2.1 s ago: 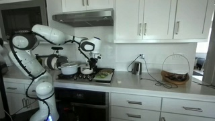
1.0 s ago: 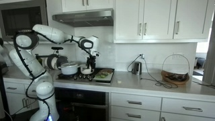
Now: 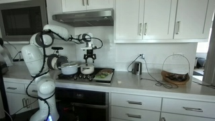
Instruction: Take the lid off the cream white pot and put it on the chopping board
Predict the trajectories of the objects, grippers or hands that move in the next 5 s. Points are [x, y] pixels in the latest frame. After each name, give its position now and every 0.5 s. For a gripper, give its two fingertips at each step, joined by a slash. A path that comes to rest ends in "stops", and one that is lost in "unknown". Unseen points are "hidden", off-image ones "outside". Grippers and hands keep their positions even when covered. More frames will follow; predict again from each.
gripper: [93, 63]/[87, 63] [97, 62]/[90, 63] [97, 62]/[90, 62] [95, 62]/[89, 63] [92, 63]/[86, 62] [90, 63]/[84, 62] [89, 64]/[84, 63] [90, 65]/[84, 65] [90, 64]/[84, 64] [88, 65]/[85, 65] [88, 66]/[86, 66]

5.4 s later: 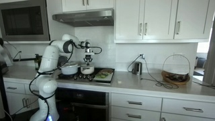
glass pot lid with knob: [88, 66] [91, 64] [95, 62] [100, 62] [102, 63] [104, 64] [105, 65] [106, 67] [106, 68] [106, 69] [106, 70]
gripper: [89, 65]/[87, 65] [92, 63]/[90, 63] [96, 62]/[94, 62] [100, 62]/[99, 62] [103, 63]/[101, 63] [105, 64]/[103, 64] [106, 66]/[104, 66] [106, 67]/[105, 67] [107, 67]/[106, 67] [107, 68]/[106, 68] [107, 69]/[106, 69]

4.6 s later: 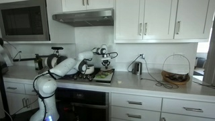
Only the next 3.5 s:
gripper: [107, 68]/[106, 68] [107, 69]/[106, 69] [108, 69]/[106, 69] [110, 66]/[105, 67] [110, 63]/[104, 64] [107, 63]/[102, 63] [105, 61]/[99, 62] [105, 62]/[99, 62]

